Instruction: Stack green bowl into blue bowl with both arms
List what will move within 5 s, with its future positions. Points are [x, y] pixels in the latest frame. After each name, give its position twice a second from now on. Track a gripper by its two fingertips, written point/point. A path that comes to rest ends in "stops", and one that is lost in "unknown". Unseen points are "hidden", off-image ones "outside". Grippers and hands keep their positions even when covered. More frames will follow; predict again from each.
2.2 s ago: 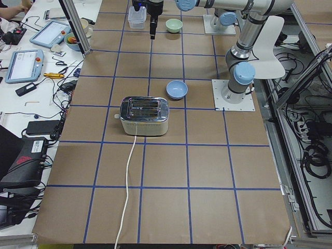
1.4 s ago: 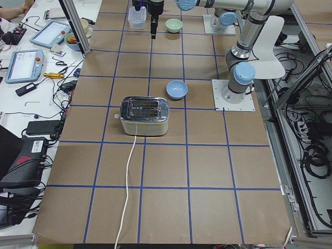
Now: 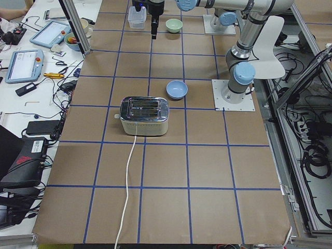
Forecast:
blue bowl: [177, 90] [177, 90] [177, 90] [177, 90] [177, 90] [174, 86] [167, 76] [161, 66] [155, 57] [151, 48] [149, 45]
left gripper: [154, 39]/[154, 36] [162, 54]/[162, 50] [170, 68]/[169, 64] [174, 76]/[174, 73] [176, 82]/[176, 78] [175, 81]/[175, 78] [168, 71]/[168, 69] [161, 61]/[161, 59] [155, 51]/[155, 50] [151, 42]/[151, 41] [149, 40]/[149, 38]

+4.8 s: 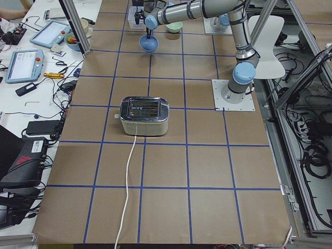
blue bowl: [149, 44] [150, 47] [151, 51] stops
green bowl: [174, 25] [174, 25] [174, 25] [174, 25] [174, 25] [174, 25] [174, 25] [173, 25] [162, 21] [156, 26] [153, 37]
left gripper: [149, 38]/[149, 36] [150, 42]/[150, 40] [150, 46]/[150, 43] [148, 45]/[148, 42] [146, 45]/[145, 41] [147, 44]/[146, 40] [149, 44]/[149, 39] [152, 43]/[152, 39] stops
right gripper: outside outside outside outside outside outside outside [173, 22]/[173, 20] [162, 18]/[162, 16] [156, 22]/[156, 20] [153, 32]/[153, 30]

